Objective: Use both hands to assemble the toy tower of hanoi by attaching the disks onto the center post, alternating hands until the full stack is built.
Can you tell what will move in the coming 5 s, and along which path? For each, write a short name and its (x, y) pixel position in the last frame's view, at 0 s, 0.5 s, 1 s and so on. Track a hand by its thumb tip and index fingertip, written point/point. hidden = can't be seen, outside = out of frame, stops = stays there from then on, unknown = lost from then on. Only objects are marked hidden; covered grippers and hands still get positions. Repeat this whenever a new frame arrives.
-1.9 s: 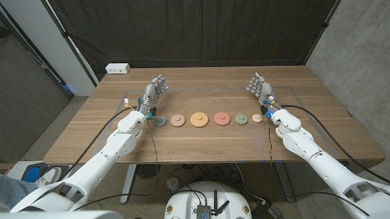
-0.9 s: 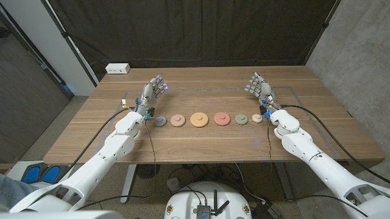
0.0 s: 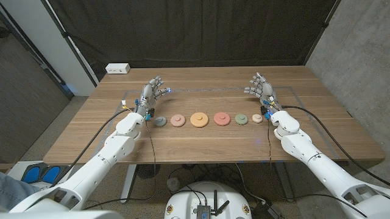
left robot hand: (170, 90)/(160, 77) (171, 92)/(159, 77) (171, 94)/(160, 78) (170, 96)/(160, 79) (169, 98)/(161, 80) (169, 96)/(162, 81) (170, 89)/(163, 81) (170, 88)/(163, 81) (169, 88)/(161, 80) stops
right robot hand: (244, 92)/(257, 73) (244, 93)/(258, 73) (245, 95)/(258, 74) (248, 97)/(257, 76) (251, 98)/(256, 77) (252, 94)/(257, 79) (253, 87)/(258, 80) (252, 83)/(259, 80) (250, 83)/(258, 79) (248, 84)/(258, 77) (247, 85)/(257, 76)

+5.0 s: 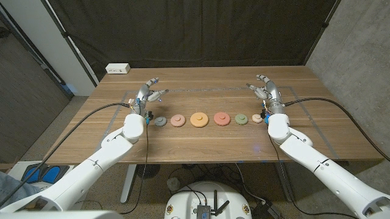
left robot hand: (168, 91)/(158, 78) (168, 91)/(159, 78) (169, 92)/(159, 77) (169, 92)/(160, 76) (168, 92)/(159, 75) (168, 92)/(160, 75) (168, 96)/(163, 77) (168, 98)/(164, 81) (168, 99)/(165, 83) stops
right robot hand: (247, 85)/(257, 76) (246, 86)/(256, 75) (245, 87)/(255, 73) (244, 88)/(253, 72) (243, 89)/(250, 72) (242, 89)/(249, 73) (241, 92)/(247, 76) (241, 93)/(246, 79) (242, 95)/(246, 81) (241, 95)/(245, 82) (239, 97)/(243, 84)

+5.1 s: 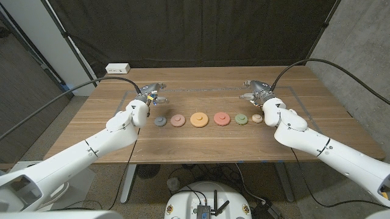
left robot hand: (168, 101)/(165, 86) (168, 100)/(165, 85) (168, 99)/(165, 84) (167, 97)/(164, 82) (166, 96)/(163, 81) (168, 94)/(164, 79) (170, 93)/(165, 78) (170, 93)/(165, 78) (169, 94)/(165, 80) stops
right robot hand: (239, 97)/(243, 84) (240, 99)/(244, 85) (243, 101)/(246, 87) (243, 102)/(246, 88) (243, 106)/(246, 91) (244, 111)/(247, 95) (244, 115)/(248, 99) (241, 117)/(246, 101) (237, 117)/(241, 101) (232, 117)/(236, 101) (227, 118)/(231, 101)

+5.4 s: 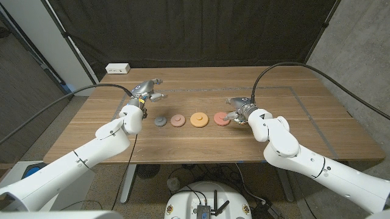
right robot hand: (224, 119)/(227, 102) (221, 119)/(224, 102) (218, 119)/(223, 102) (217, 119)/(222, 103) (218, 120)/(223, 105) (219, 122)/(224, 106) (219, 124)/(224, 107) (219, 125)/(224, 108) stops

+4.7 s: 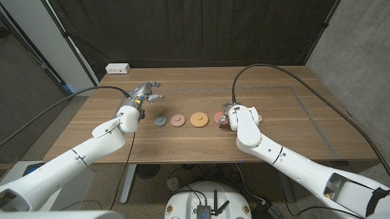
coral red disk: (222, 119) (221, 118) (221, 118) (221, 117) (222, 115) (221, 113) (220, 111) (218, 110) (214, 110) (209, 110) (204, 111)
right robot hand: (218, 126)/(224, 111) (218, 125)/(223, 111) (218, 125)/(223, 111) (218, 124)/(223, 110) (218, 122)/(223, 109) (218, 120)/(223, 107) (217, 118)/(222, 105) (215, 118)/(219, 104) (212, 118)/(215, 103) (207, 118)/(210, 103) (203, 118)/(205, 103)

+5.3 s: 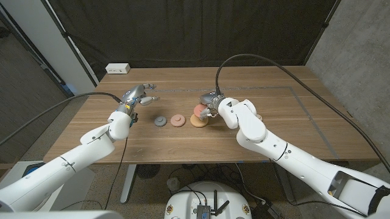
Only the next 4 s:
robot's right hand: (204, 111) (201, 112) (200, 113) (200, 114) (199, 116) (201, 117) (203, 118) stops

